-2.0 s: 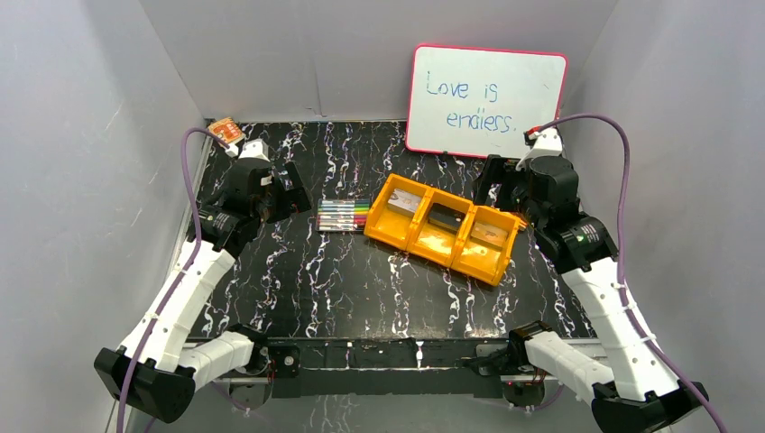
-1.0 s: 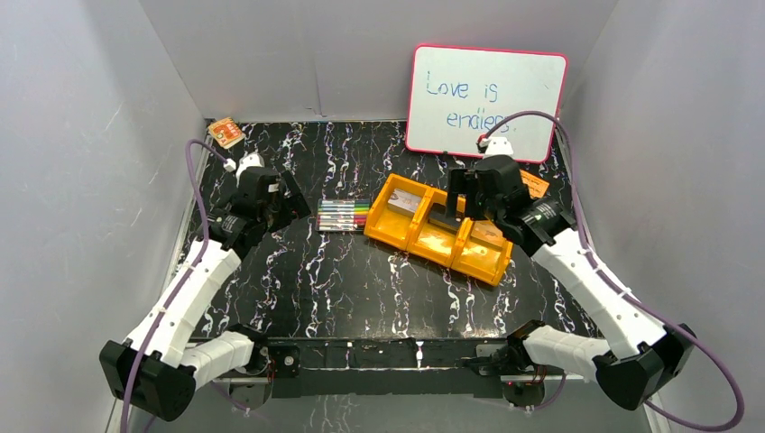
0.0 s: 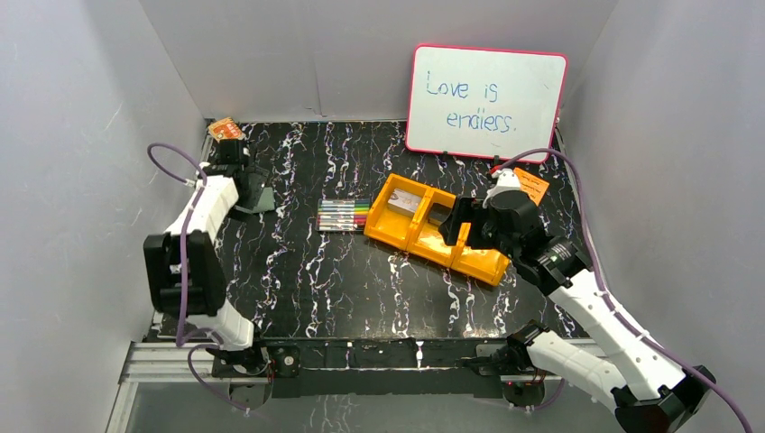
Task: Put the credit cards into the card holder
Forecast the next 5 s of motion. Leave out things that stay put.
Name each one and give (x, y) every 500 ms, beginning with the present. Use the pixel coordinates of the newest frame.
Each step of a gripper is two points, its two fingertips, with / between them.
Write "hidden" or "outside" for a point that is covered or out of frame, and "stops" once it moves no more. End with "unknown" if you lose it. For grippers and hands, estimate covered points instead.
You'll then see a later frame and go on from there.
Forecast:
green card holder: (255, 200) (255, 200) (255, 202) (257, 216) (261, 232) (278, 260) (294, 287) (296, 291) (302, 293) (322, 299) (324, 299)
robot's left gripper: (252, 216)/(263, 185) (253, 214)/(257, 185) (252, 218)/(256, 190) (251, 222)/(257, 198) (260, 252)/(271, 231) (282, 298)/(300, 281) (275, 294)/(302, 268) (262, 292)/(278, 267) (276, 283)/(285, 271) (308, 281)/(318, 273) (295, 260)/(325, 238)
robot's right gripper: (441, 227)/(473, 228) (441, 228)/(473, 228) (437, 225)/(469, 223) (437, 223)/(469, 222) (441, 229)/(472, 228) (442, 241)/(473, 239) (422, 256)/(450, 252) (381, 262)/(406, 257) (387, 269)/(410, 265) (399, 277)/(422, 274) (391, 287)/(414, 281)

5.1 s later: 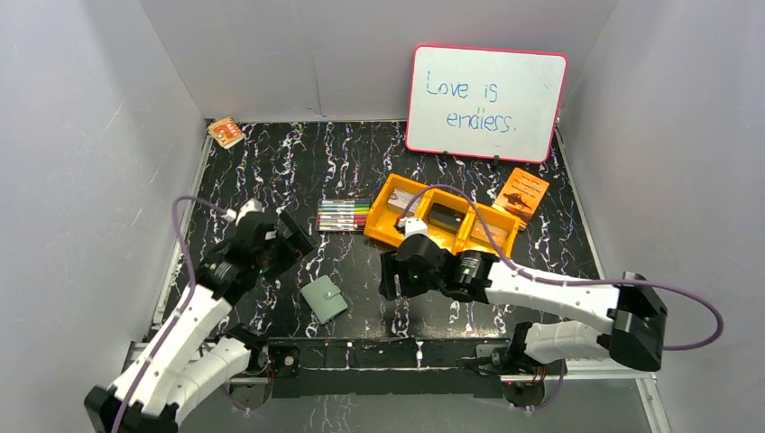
green card holder: (324, 299) (324, 299) (324, 299) (327, 298) (342, 291) (349, 288) stops
robot's left gripper: (290, 263)/(317, 242) (303, 297)/(319, 282) (300, 307)/(321, 288) (307, 309)/(323, 293) (331, 299)/(343, 290) (324, 290)/(344, 275) (335, 281)/(343, 273) stops
robot's right gripper: (381, 288)/(405, 282) (352, 287)/(370, 282) (354, 290)/(371, 286) (363, 292)/(381, 289) (379, 291)/(397, 289) (373, 281)/(392, 277) (354, 277)/(370, 271) (354, 282)/(369, 276) stops

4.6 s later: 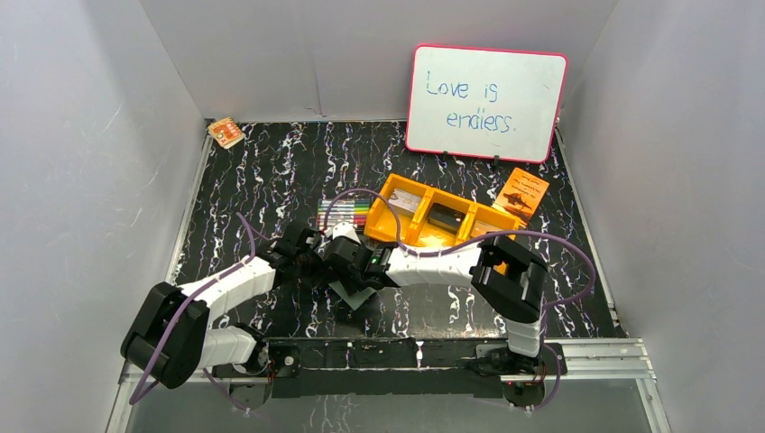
robot's left gripper: (336, 277)/(338, 276) (336, 277)/(338, 276) (337, 278)/(338, 276) (334, 280)/(339, 274) (322, 283)/(337, 267) (330, 287)/(343, 275) (333, 283)/(346, 272) (347, 274)/(353, 268) (348, 290)/(349, 289) stops
robot's right gripper: (350, 283)/(364, 274) (354, 281)/(364, 275) (357, 280)/(368, 273) (364, 269)/(378, 265) (358, 274)/(371, 271) (358, 279)/(371, 277) (366, 294)/(380, 292) (362, 289)/(375, 285) (355, 292)/(368, 287) stops

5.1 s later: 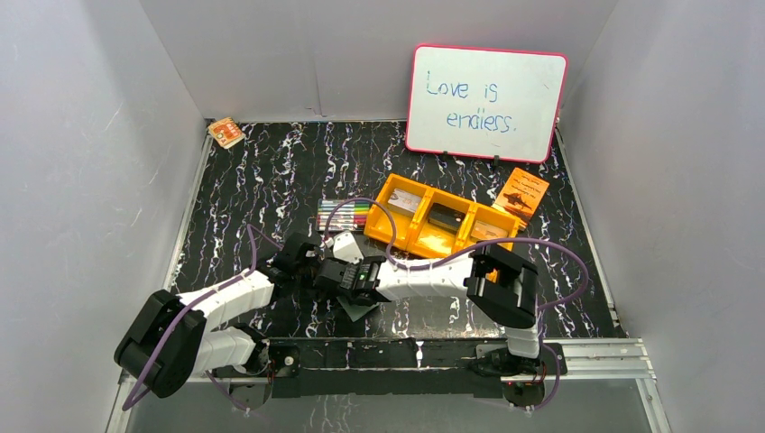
robot's left gripper: (347, 291)/(348, 289) (347, 291)/(348, 289) (347, 291)/(348, 289) (346, 289)/(359, 276) (339, 288)/(360, 272) (331, 291)/(357, 277) (336, 286)/(362, 273) (339, 287)/(360, 278) (340, 285)/(354, 279) (344, 283)/(347, 282) (336, 289)/(351, 283)
robot's right gripper: (357, 290)/(367, 285) (361, 289)/(361, 288) (367, 289)/(367, 289) (382, 288)/(382, 288) (377, 291)/(377, 291) (371, 288)/(371, 288) (369, 288)/(369, 288) (369, 288)/(369, 288) (372, 288)/(372, 288) (377, 286)/(377, 286) (386, 283)/(386, 283)

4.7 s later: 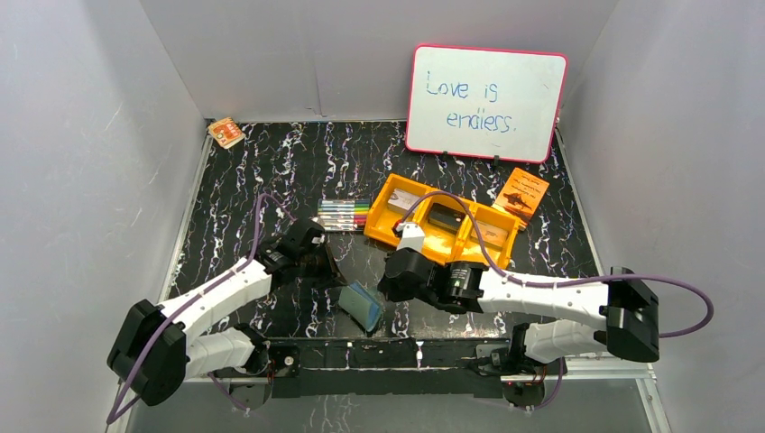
green card holder: (361, 306) (365, 305) (368, 304) (368, 307) (376, 306) (385, 304) stops
robot's left gripper: (344, 283)/(346, 282) (334, 288)/(358, 277) (344, 297)/(365, 284) (352, 301)/(357, 298) (366, 280)/(367, 279) (368, 279)/(369, 279) (365, 270)/(367, 269) (355, 274)/(360, 273) (340, 280)/(368, 272) (349, 289)/(375, 279) (360, 289)/(386, 280)
robot's right gripper: (381, 285)/(381, 285) (385, 283)/(385, 283) (382, 283)/(382, 283) (389, 284)/(389, 284) (402, 290)/(402, 290) (401, 294)/(423, 293) (387, 286)/(409, 287) (398, 294)/(416, 294) (409, 297)/(409, 297) (402, 287)/(402, 287) (400, 288)/(400, 288)

